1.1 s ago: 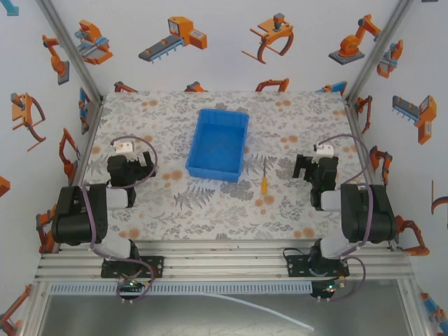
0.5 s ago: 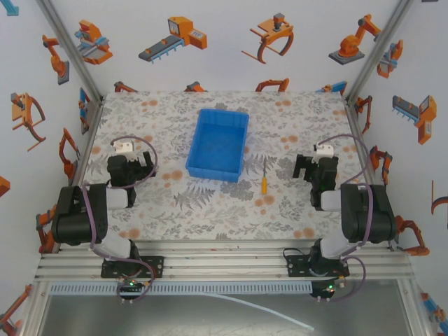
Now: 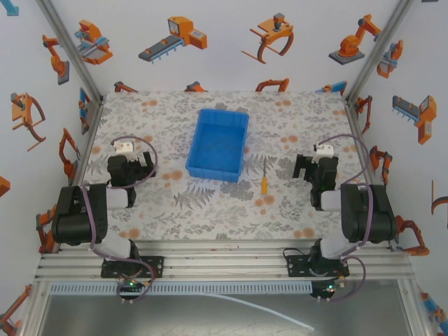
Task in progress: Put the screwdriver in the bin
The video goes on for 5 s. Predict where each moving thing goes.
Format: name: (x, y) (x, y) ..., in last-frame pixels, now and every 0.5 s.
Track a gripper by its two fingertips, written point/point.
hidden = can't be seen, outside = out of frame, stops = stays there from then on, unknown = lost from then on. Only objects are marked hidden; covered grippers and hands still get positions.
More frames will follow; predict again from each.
orange-handled screwdriver: (264, 179) (264, 179) (264, 179) (264, 179) (264, 179) (264, 179) (264, 179) (265, 179) (266, 172) (260, 150) (245, 141)
left gripper: (146, 152)/(134, 156) (142, 134)/(130, 138) (138, 125)/(126, 129) stops
right gripper: (295, 177)/(307, 180) (298, 176)/(309, 180) (299, 160)/(311, 165) (273, 179)/(286, 181) (257, 184)/(270, 184) (258, 184)/(270, 184) (260, 186)/(270, 186) (262, 187)/(270, 186) (264, 181)/(270, 180) (258, 159)/(263, 158) (243, 149)/(249, 149)

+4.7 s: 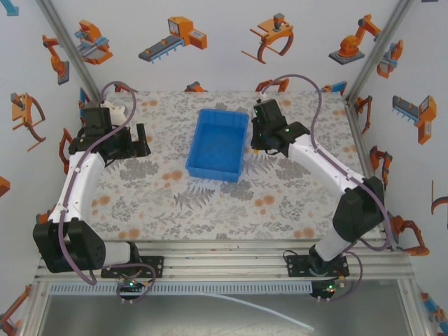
orange-handled screwdriver: (255, 138) (238, 143) (220, 148) (216, 150) stops
left gripper: (140, 124)/(127, 127) (140, 124)/(127, 127) (140, 124)/(127, 127) (139, 125)/(126, 128) (137, 125)/(124, 129) (136, 127)/(124, 132) (139, 134)/(127, 139) (141, 141)/(130, 146) (143, 148)/(132, 153) (143, 152)/(133, 157) (144, 152)/(133, 157)
right gripper: (253, 147)/(259, 146) (236, 151)/(242, 150) (218, 155)/(225, 154) (216, 148)/(223, 147) (216, 138)/(225, 137) (224, 134)/(233, 133) (257, 152)/(266, 152) (290, 169)/(298, 170) (302, 179)/(311, 180) (300, 178)/(310, 181) (299, 176)/(310, 180)

